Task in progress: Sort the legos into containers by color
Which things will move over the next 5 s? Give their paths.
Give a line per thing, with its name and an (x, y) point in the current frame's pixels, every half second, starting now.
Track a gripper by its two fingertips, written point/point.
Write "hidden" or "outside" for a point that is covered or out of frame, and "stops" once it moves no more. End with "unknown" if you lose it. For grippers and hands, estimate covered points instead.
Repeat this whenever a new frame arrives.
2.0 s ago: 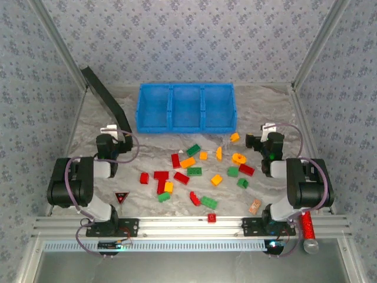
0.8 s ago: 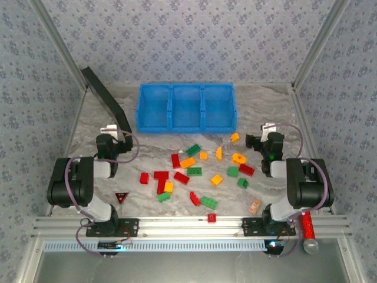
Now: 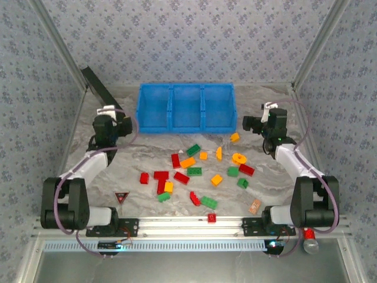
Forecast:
robot's left gripper: (105, 122)/(126, 119) (128, 120)/(150, 122) (131, 119)/(153, 122) (134, 119)/(155, 123) stops
robot's right gripper: (247, 118)/(267, 120) (229, 132)/(245, 131) (226, 133)/(241, 130) (228, 133)/(241, 131) (228, 134)/(240, 132) (228, 140)/(242, 135) (231, 140)/(243, 134) (229, 137)/(239, 131) (230, 139)/(240, 133) (232, 143)/(241, 138) (233, 142)/(238, 140)

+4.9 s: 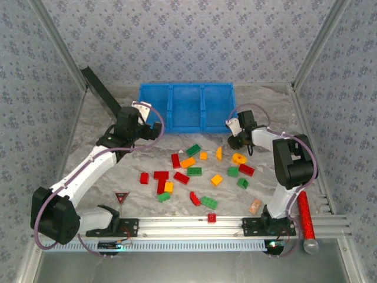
small yellow lego brick: hidden (234, 133) (233, 122) (218, 106) hidden hidden hidden hidden (216, 118) stops
robot's left gripper: (136, 117)/(157, 124) (138, 117)/(159, 124) (137, 117)/(158, 124) (139, 119)/(160, 126) (142, 122)/(162, 130) (145, 127)/(165, 135) (170, 138)/(185, 152) (185, 142)/(196, 154) (188, 144)/(197, 153) (189, 145)/(196, 152) (188, 146)/(193, 149)
robot's right gripper: (232, 143)/(237, 140) (235, 138)/(239, 137) (233, 128)/(237, 127) (218, 112)/(222, 110) (214, 117)/(218, 115) (213, 123)/(221, 120) (213, 115)/(223, 112) (221, 132)/(232, 130) (224, 149)/(236, 148) (223, 149)/(234, 148) (219, 151)/(231, 150)

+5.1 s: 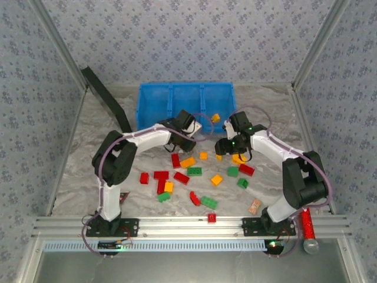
long curved yellow lego brick: (219, 153) (219, 153) (219, 153) (219, 154) (219, 154) (221, 138) (220, 112) (215, 116) (213, 123) stops
robot's left gripper: (187, 142)/(191, 146) (186, 108)/(191, 111) (184, 110)/(190, 112) (185, 119)/(190, 120) (184, 113)/(194, 115) (177, 101)/(190, 104) (165, 142)/(178, 144) (165, 154)/(179, 154) (167, 160)/(180, 159) (170, 158)/(182, 156) (170, 157)/(179, 156)
robot's right gripper: (218, 151)/(229, 150) (213, 151)/(224, 150) (210, 152)/(221, 151) (211, 154)/(221, 153) (213, 154)/(218, 153) (215, 136)/(219, 135) (215, 111)/(219, 110) (213, 115)/(217, 114) (211, 116)/(218, 114) (213, 116)/(219, 115) (216, 120)/(223, 119)

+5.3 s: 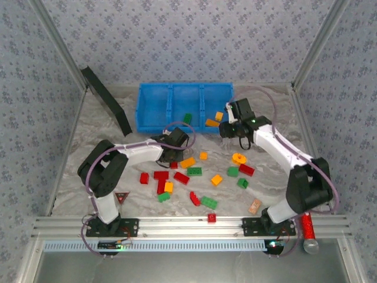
blue three-compartment bin: (186, 108) (186, 108) (186, 108) (186, 108) (186, 108) (184, 107) (178, 108) (183, 109) (187, 109) (192, 110) (195, 109)
small yellow lego brick: (219, 116) (219, 116) (219, 116) (219, 116) (219, 116) (217, 116) (211, 117) (216, 117) (220, 116) (224, 115) (226, 114)
long dark green lego brick: (187, 120) (187, 120) (187, 120) (187, 120) (187, 120) (186, 119) (180, 120) (184, 121) (188, 121) (192, 121) (195, 121)
long curved yellow lego brick: (213, 123) (213, 123) (213, 123) (213, 123) (213, 123) (210, 123) (204, 124) (209, 123) (214, 123) (219, 122) (221, 122)
long red lego brick: (173, 162) (165, 134) (157, 114) (156, 111) (158, 111) (158, 111) (154, 114) (157, 116) (161, 119) (165, 121) (167, 121)
robot's left gripper: (172, 156)/(177, 156) (169, 134)/(175, 134) (151, 103)/(157, 103) (154, 105)/(160, 104) (155, 106)/(160, 106) (155, 107)/(160, 106) (150, 109)/(154, 107) (153, 110)/(157, 108) (163, 115)/(168, 113) (161, 118)/(168, 115) (158, 117)/(170, 114)
robot's right gripper: (223, 130)/(231, 129) (236, 157)/(248, 157) (233, 158)/(250, 160) (231, 157)/(249, 159) (230, 156)/(246, 158) (229, 154)/(244, 156) (229, 154)/(243, 155) (228, 154)/(243, 155) (228, 154)/(243, 155) (228, 154)/(243, 155) (230, 157)/(244, 157)

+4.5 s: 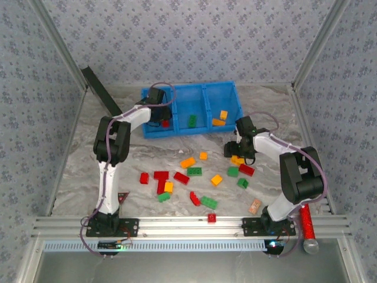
round yellow lego piece with hole: (237, 159) (237, 159) (237, 159) (236, 133) (228, 108) (228, 107) (226, 108) (223, 110) (217, 105) stops
robot's left gripper: (161, 117)/(168, 115) (158, 117)/(170, 114) (160, 102)/(173, 99) (149, 103)/(166, 103) (132, 162)/(149, 161) (130, 176)/(146, 174) (134, 178)/(149, 176) (136, 179)/(149, 177) (139, 179)/(147, 178) (143, 167)/(150, 167) (155, 124)/(161, 124)
robot's right gripper: (228, 154)/(243, 155) (230, 157)/(244, 157) (232, 158)/(242, 158) (229, 130)/(240, 130) (223, 106)/(232, 105) (224, 103)/(233, 103) (221, 106)/(230, 105) (220, 104)/(233, 104) (220, 100)/(235, 99) (233, 130)/(251, 131) (231, 154)/(250, 159)

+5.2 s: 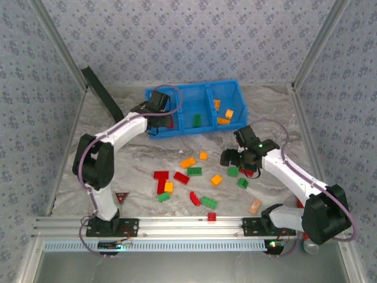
small green lego brick: (233, 172) (233, 172) (233, 172) hidden hidden hidden hidden hidden hidden (196, 121) (196, 121)
robot's left gripper: (160, 119)/(166, 119) (161, 122)/(167, 122) (162, 124)/(168, 124) (161, 118)/(172, 118) (153, 114)/(168, 115) (149, 154)/(166, 155) (151, 163)/(168, 164) (152, 169)/(169, 171) (152, 172)/(168, 173) (154, 171)/(167, 172) (156, 133)/(169, 133)
robot's right gripper: (225, 162)/(243, 166) (223, 168)/(239, 171) (225, 172)/(238, 174) (226, 168)/(234, 169) (215, 132)/(223, 131) (193, 111)/(201, 109) (193, 120)/(200, 117) (192, 122)/(200, 119) (190, 122)/(201, 118) (199, 119)/(213, 115) (214, 157)/(231, 158)

